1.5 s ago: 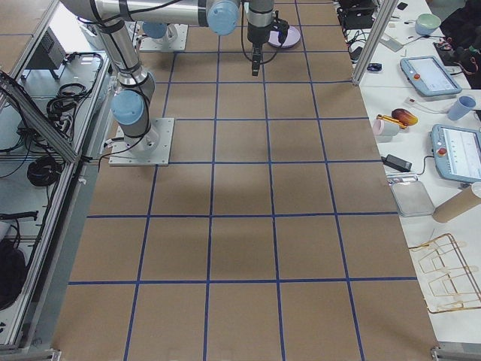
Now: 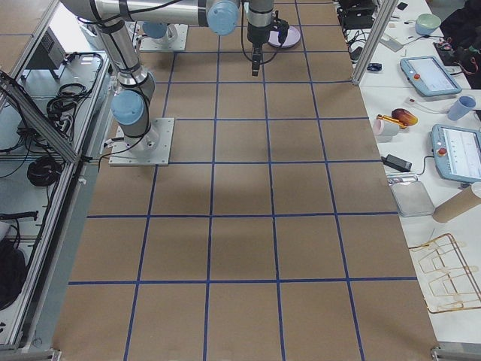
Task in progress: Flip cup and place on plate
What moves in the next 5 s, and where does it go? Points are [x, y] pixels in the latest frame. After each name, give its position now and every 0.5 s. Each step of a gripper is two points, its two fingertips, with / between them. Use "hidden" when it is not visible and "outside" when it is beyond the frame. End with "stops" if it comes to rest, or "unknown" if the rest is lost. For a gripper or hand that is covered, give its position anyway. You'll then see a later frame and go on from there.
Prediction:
robot's left gripper: outside outside outside outside outside outside outside outside [246, 1]/[247, 1] [247, 6]/[248, 6] [247, 9]/[248, 8]

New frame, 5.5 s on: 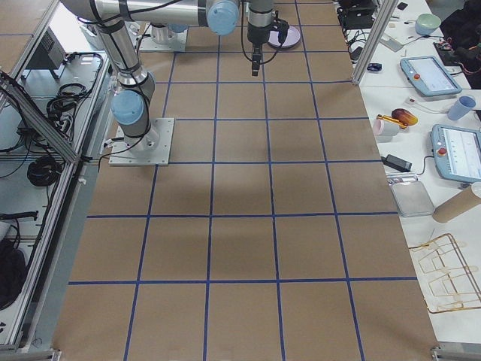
mint green cup: hidden hidden hidden hidden [284, 5] [288, 13] [291, 21] [289, 23] [287, 26] stops
robot's left gripper: [249, 5]/[249, 5] outside outside outside [281, 3]/[281, 4] [282, 18]/[282, 18] [280, 23]/[280, 24] [279, 25]/[278, 25] [279, 17]/[276, 24] [278, 1]/[276, 11] outside

